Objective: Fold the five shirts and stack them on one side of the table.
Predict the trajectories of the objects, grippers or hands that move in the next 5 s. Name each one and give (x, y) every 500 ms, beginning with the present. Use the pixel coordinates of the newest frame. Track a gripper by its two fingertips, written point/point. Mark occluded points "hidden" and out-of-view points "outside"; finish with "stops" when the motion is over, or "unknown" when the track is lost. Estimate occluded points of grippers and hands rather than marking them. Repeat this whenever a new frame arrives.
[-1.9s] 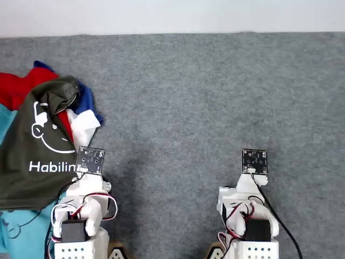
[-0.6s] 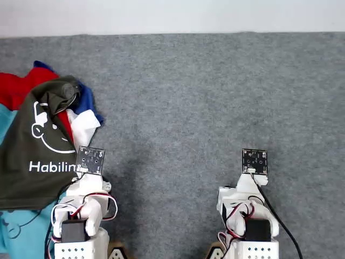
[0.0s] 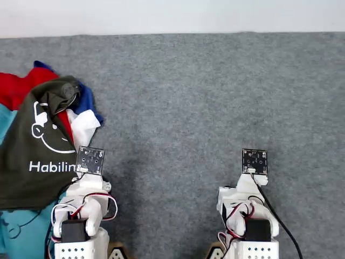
left gripper: (99, 180)/(103, 181) (99, 180)/(103, 181) (99, 180)/(103, 181) (99, 180)/(103, 181) (100, 180)/(104, 181) (97, 173)/(102, 174) (91, 160)/(96, 161) (85, 147)/(90, 148) outside outside outside
right gripper: (237, 187)/(241, 187) (237, 187)/(241, 187) (237, 187)/(241, 187) (237, 187)/(241, 187) (237, 187)/(241, 187) (237, 187)/(241, 187) (237, 187)/(241, 187) (237, 187)/(241, 187) (242, 176)/(247, 176) (248, 162)/(253, 163) (255, 151)/(261, 152)

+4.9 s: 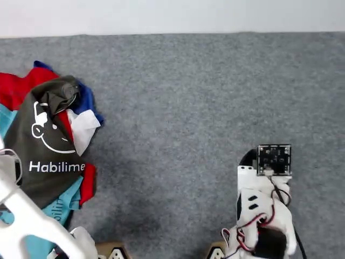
dark olive printed shirt: (37, 153) (37, 153) (37, 153) (36, 153) (35, 152) (37, 148) (52, 135) (101, 120) (174, 115) (144, 140) (133, 145)
left gripper: outside outside outside outside outside outside outside (89, 92)/(93, 94) (144, 81)/(148, 83) (96, 123)/(99, 125) (66, 139)/(69, 142)
right gripper: (253, 151)/(259, 152) (263, 150)/(269, 151) (274, 149)/(279, 149) (277, 149)/(282, 150) (276, 150)/(281, 151) (275, 151)/(280, 152) (275, 151)/(280, 152) (275, 151)/(280, 152) (275, 152)/(280, 152) (273, 154)/(278, 154) (246, 136)/(255, 135)

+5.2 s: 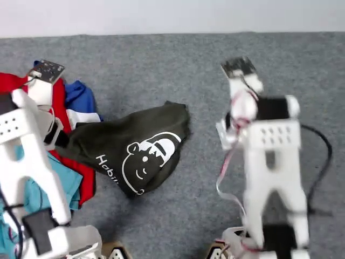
dark olive printed shirt: (132, 145) (132, 145) (132, 145) (132, 145) (137, 136) (167, 113) (185, 115) (184, 134) (187, 147) (193, 152) (194, 153)
left gripper: (63, 140)/(66, 143) (59, 146)/(63, 148) (59, 146)/(63, 148) (49, 145)/(63, 148) (47, 145)/(62, 148) (47, 147)/(62, 150) (57, 155)/(72, 159) (60, 156)/(75, 160) (65, 157)/(80, 162) (69, 160)/(84, 166) (72, 163)/(87, 169)
right gripper: (229, 124)/(240, 121) (189, 115)/(202, 111) (172, 112)/(186, 107) (170, 113)/(175, 111) (176, 82)/(180, 80) (214, 51)/(218, 48) (231, 62)/(235, 59) (220, 127)/(224, 125) (229, 177)/(234, 177) (237, 168)/(248, 164) (222, 163)/(236, 158)

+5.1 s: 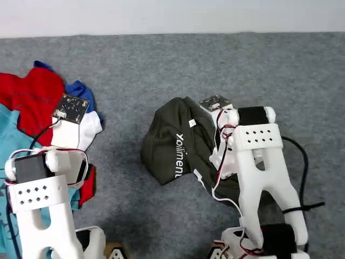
dark olive printed shirt: (194, 153) (194, 153) (194, 153) (194, 153) (192, 144) (200, 140) (215, 142) (218, 142) stops
left gripper: (73, 163)/(88, 169) (73, 163)/(87, 168) (63, 159)/(78, 161) (58, 159)/(73, 160) (56, 159)/(71, 160) (56, 159)/(71, 160) (56, 159)/(71, 160) (56, 159)/(71, 160) (56, 159)/(71, 160) (76, 154)/(91, 157) (96, 149)/(111, 154)
right gripper: (218, 162)/(232, 158) (219, 161)/(233, 158) (218, 161)/(232, 158) (218, 165)/(226, 164) (224, 143)/(228, 142) (239, 134)/(246, 131) (260, 143)/(270, 138) (261, 151)/(272, 147) (258, 159)/(270, 157) (264, 159)/(272, 157) (270, 159)/(274, 158)

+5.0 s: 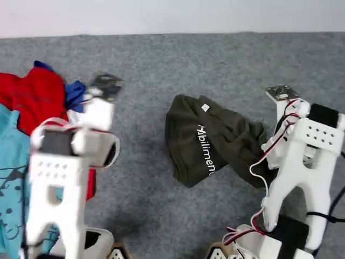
dark olive printed shirt: (218, 142) (219, 143) (220, 145) (220, 145) (221, 143) (226, 133) (224, 127) (213, 127) (210, 128) (204, 131) (198, 130)
left gripper: (96, 149)/(111, 154) (140, 157)/(152, 167) (169, 164)/(178, 177) (177, 164)/(185, 175) (173, 165)/(177, 170) (142, 119)/(145, 122) (109, 91)/(113, 95) (75, 93)/(80, 96) (40, 106)/(44, 109) (93, 114)/(96, 117) (96, 116)/(102, 119)
right gripper: (270, 159)/(274, 158) (273, 162)/(277, 161) (275, 165)/(280, 165) (275, 165)/(280, 165) (280, 163)/(285, 162) (305, 150)/(309, 150) (324, 141)/(329, 140) (337, 136)/(342, 135) outside (302, 105)/(307, 104) (273, 101)/(282, 98)

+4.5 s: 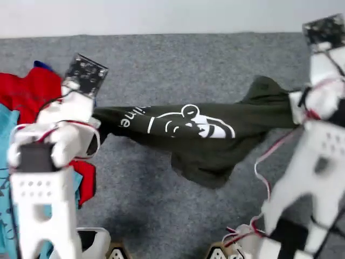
dark olive printed shirt: (204, 131) (198, 130) (193, 129) (190, 129) (190, 129) (189, 126) stops
left gripper: (93, 114)/(96, 117) (96, 116)/(102, 119) (95, 120)/(104, 123) (77, 128)/(91, 131) (68, 131)/(83, 134) (69, 133)/(83, 136) (70, 134)/(85, 137) stops
right gripper: (302, 105)/(307, 104) (273, 101)/(282, 98) (245, 107)/(257, 101) (224, 149)/(235, 140) (207, 173)/(219, 165) (204, 155)/(210, 151) (196, 150)/(205, 143) (197, 158)/(207, 151) (201, 169)/(211, 162) (203, 172)/(212, 167) (200, 159)/(206, 156)

